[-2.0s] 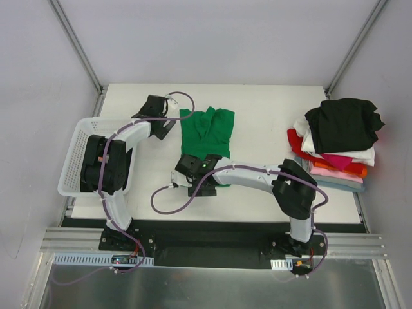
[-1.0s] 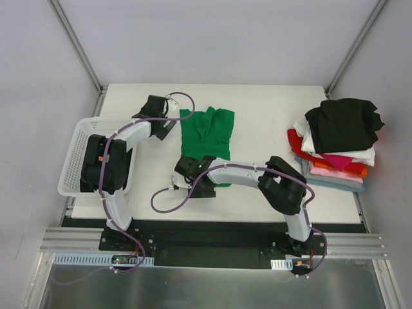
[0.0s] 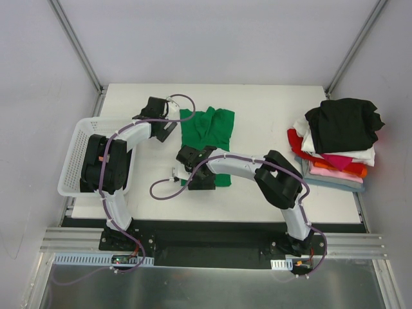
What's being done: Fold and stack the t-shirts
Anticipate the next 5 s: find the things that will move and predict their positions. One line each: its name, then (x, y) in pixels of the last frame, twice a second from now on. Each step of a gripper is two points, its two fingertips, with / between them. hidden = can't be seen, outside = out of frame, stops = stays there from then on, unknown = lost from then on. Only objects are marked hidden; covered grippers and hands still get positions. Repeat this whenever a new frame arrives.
green t-shirt: (206, 147) (206, 159) (205, 173) (205, 171) (206, 160) (206, 151) (206, 152) (206, 150) (206, 146) stops
robot's left gripper: (143, 121)/(160, 135) (143, 123)/(160, 136) (143, 123)/(160, 136) (143, 123)/(159, 136) (144, 124)/(160, 137) (144, 125)/(160, 138) (144, 126)/(160, 139) (144, 126)/(160, 139) (144, 126)/(160, 139) (143, 124)/(159, 137) (142, 113)/(160, 126)
robot's right gripper: (212, 186)/(211, 173) (211, 179)/(211, 179) (205, 209)/(205, 209) (205, 194)/(205, 194) (209, 172)/(209, 172) (211, 152)/(211, 152) (215, 141)/(215, 141) (214, 132)/(214, 132) (213, 131)/(214, 118) (212, 124)/(213, 111) (217, 130)/(220, 116)

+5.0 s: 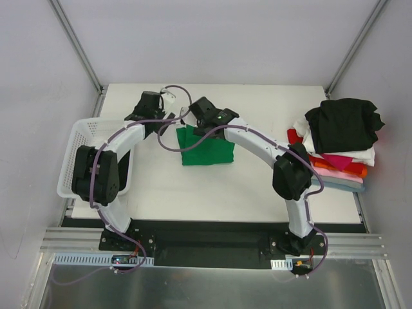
robot's left gripper: (142, 113)/(160, 126) (146, 115)/(165, 127) (157, 119)/(174, 133) (186, 111)/(199, 128) (190, 119)/(201, 136) (191, 119)/(202, 136) (192, 121)/(203, 138) (192, 122)/(203, 139) (194, 122)/(204, 139) (193, 130)/(204, 146) (193, 131)/(204, 146)
robot's right gripper: (217, 130)/(220, 116) (231, 137)/(245, 128) (228, 140)/(239, 141) (232, 135)/(243, 138) (232, 133)/(242, 137) (231, 131)/(240, 136) (225, 133)/(233, 139) (222, 133)/(229, 140) (216, 136)/(224, 142) (216, 138)/(223, 145) (211, 144)/(219, 151)

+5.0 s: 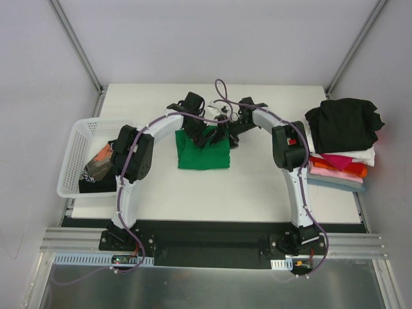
green t-shirt: (203, 148) (203, 149) (207, 147) (218, 143) (255, 125) (285, 112) (312, 107) (335, 103) (349, 114) (351, 117) (352, 116)
robot's left gripper: (193, 132)/(204, 146) (193, 133)/(204, 148) (187, 127)/(199, 142) (171, 117)/(185, 133) (170, 118)/(183, 133) (170, 121)/(183, 136) (169, 125)/(182, 140) (169, 125)/(182, 139) (171, 125)/(184, 140) (173, 126)/(185, 142) (174, 127)/(186, 142)
robot's right gripper: (211, 145)/(219, 151) (216, 151)/(216, 152) (219, 149)/(219, 149) (229, 144)/(229, 144) (262, 125)/(263, 125) (293, 114)/(293, 114) (326, 109)/(327, 109) (350, 111)/(350, 111) (370, 121)/(370, 121) (368, 128)/(369, 128) (363, 123)/(384, 125)

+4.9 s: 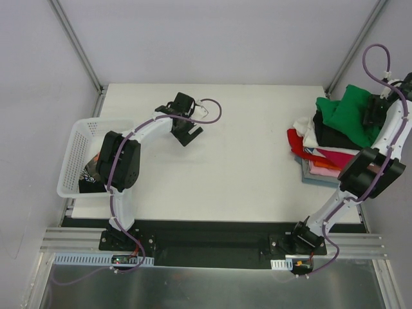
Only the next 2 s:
robot's left gripper: (174, 127)/(186, 142) (174, 127)/(186, 142) (172, 125)/(185, 141) (164, 109)/(180, 124) (140, 108)/(162, 120)
robot's right gripper: (364, 125)/(378, 127) (362, 110)/(387, 111) (349, 116)/(377, 117) (324, 118)/(351, 116) (291, 126)/(315, 120)

